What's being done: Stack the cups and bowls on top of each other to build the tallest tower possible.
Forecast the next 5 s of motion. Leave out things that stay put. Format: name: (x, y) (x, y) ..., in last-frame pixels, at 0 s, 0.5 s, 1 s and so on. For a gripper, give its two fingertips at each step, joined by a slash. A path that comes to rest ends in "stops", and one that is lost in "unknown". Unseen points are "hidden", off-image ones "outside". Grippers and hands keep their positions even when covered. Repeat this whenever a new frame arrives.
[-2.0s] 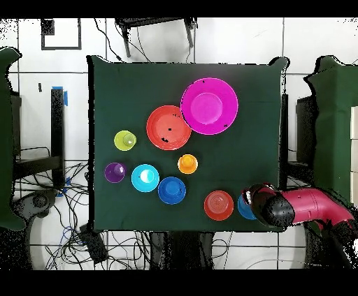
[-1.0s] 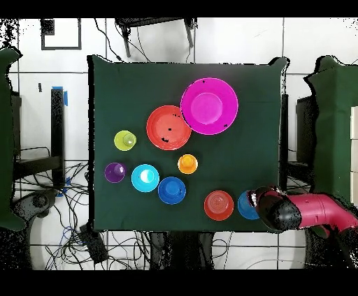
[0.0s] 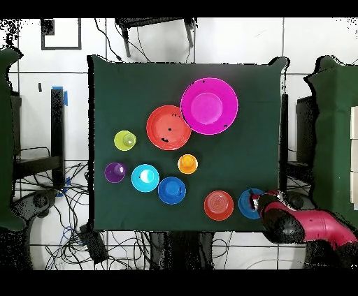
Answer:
translucent blue bowl: (253, 204) (246, 202) (238, 194) (235, 190) (232, 186) (227, 181) (225, 178) (223, 175) (219, 172) (215, 168) (210, 165)
small translucent red bowl: (219, 206) (216, 205) (208, 201) (207, 201) stops
gripper: (251, 190)/(261, 188) (242, 190)/(251, 188) (246, 186)/(246, 186) (244, 183)/(244, 183) (242, 179)/(242, 179) (238, 175)/(238, 175) (236, 170)/(236, 170) (235, 166)/(235, 166) (232, 163)/(232, 163) (230, 158)/(230, 158) (227, 154)/(227, 154)

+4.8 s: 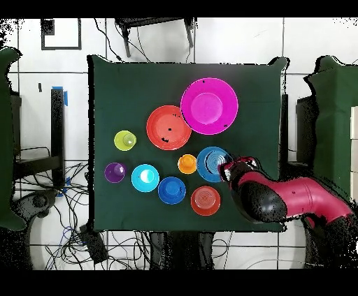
translucent blue bowl: (214, 165) (206, 164) (201, 165) (200, 166) (205, 166) (211, 161) (212, 158) (207, 157) (205, 152) (205, 148) (206, 140)
gripper: (229, 156)/(229, 156) (224, 154)/(224, 154) (215, 157)/(215, 157) (215, 159)/(215, 159) (219, 160)/(219, 160) (227, 156)/(227, 156) (228, 151)/(228, 151) (223, 150)/(223, 150) (220, 146)/(220, 146) (222, 141)/(222, 141) (223, 133)/(223, 133)

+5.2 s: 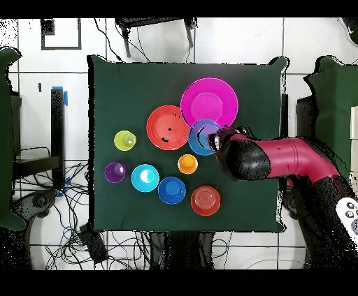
translucent blue bowl: (206, 137) (201, 132) (200, 130) (201, 125) (201, 123) (198, 119) (197, 114) (198, 108) (203, 100) (203, 94) (196, 91)
gripper: (222, 130)/(222, 130) (217, 125)/(217, 125) (217, 121)/(217, 121) (218, 118)/(218, 118) (218, 115)/(218, 115) (214, 112)/(214, 112) (214, 107)/(214, 107) (217, 101)/(217, 101) (221, 94)/(221, 94) (219, 87)/(219, 87) (210, 85)/(210, 85)

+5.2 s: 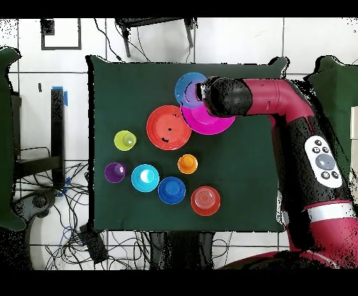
translucent blue bowl: (193, 90) (194, 94) (203, 98) (210, 100) (211, 102) (211, 103) (209, 105) (210, 106) (213, 103) (217, 101) (218, 100)
gripper: (210, 85)/(210, 85) (211, 88)/(211, 88) (222, 92)/(222, 92) (228, 96)/(228, 96) (226, 97)/(226, 97) (229, 97)/(229, 97) (225, 100)/(225, 100) (225, 100)/(225, 100) (229, 98)/(229, 98) (234, 96)/(234, 96) (235, 94)/(235, 94)

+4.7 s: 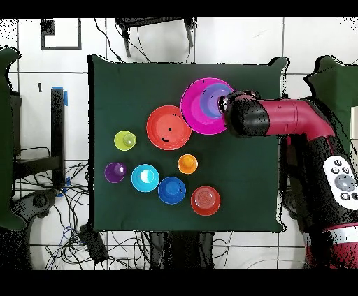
translucent blue bowl: (217, 101) (218, 99) (217, 101) (212, 101) (209, 104) (215, 105) (222, 104) (213, 106) stops
gripper: (234, 96)/(234, 96) (235, 94)/(235, 94) (234, 95)/(234, 95) (228, 94)/(228, 94) (224, 95)/(224, 95) (229, 98)/(229, 98) (228, 98)/(233, 96) (225, 98)/(236, 95) (225, 99)/(237, 95) (223, 100)/(235, 97) (212, 110)/(223, 107)

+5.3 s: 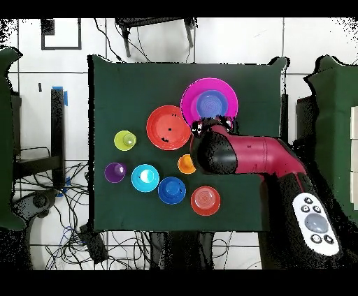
gripper: (207, 119)/(219, 117) (206, 120)/(219, 119) (205, 122)/(218, 120) (204, 122)/(217, 120) (193, 123)/(206, 121) (180, 129)/(192, 126) (187, 131)/(198, 129) (188, 135)/(199, 133) (187, 137)/(198, 136) (193, 138)/(205, 137) (214, 137)/(226, 137)

